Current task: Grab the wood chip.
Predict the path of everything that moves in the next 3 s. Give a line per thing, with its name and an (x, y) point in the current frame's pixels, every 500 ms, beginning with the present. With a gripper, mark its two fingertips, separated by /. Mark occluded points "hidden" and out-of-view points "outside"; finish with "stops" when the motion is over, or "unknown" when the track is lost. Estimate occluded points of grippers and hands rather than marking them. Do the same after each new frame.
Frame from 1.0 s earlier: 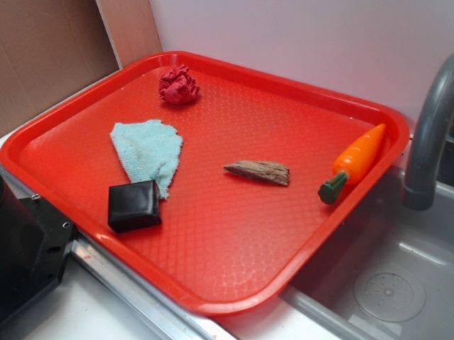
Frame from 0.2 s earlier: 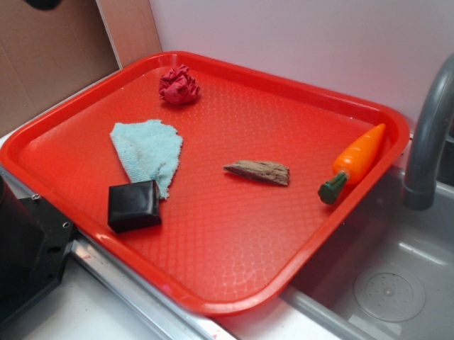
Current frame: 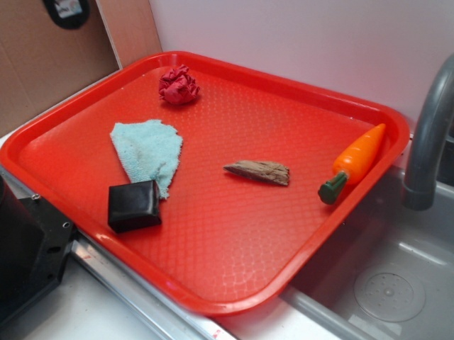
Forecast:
brown wood chip: (259, 172) (259, 172) (259, 172) (265, 166) (251, 145) (207, 101) (163, 58)
black robot gripper: (72, 27)/(65, 1) (146, 85)/(140, 47) (206, 154)/(206, 106) (235, 176)/(242, 138) (239, 170)/(246, 140) (204, 124)/(201, 99) (169, 77)/(156, 57)

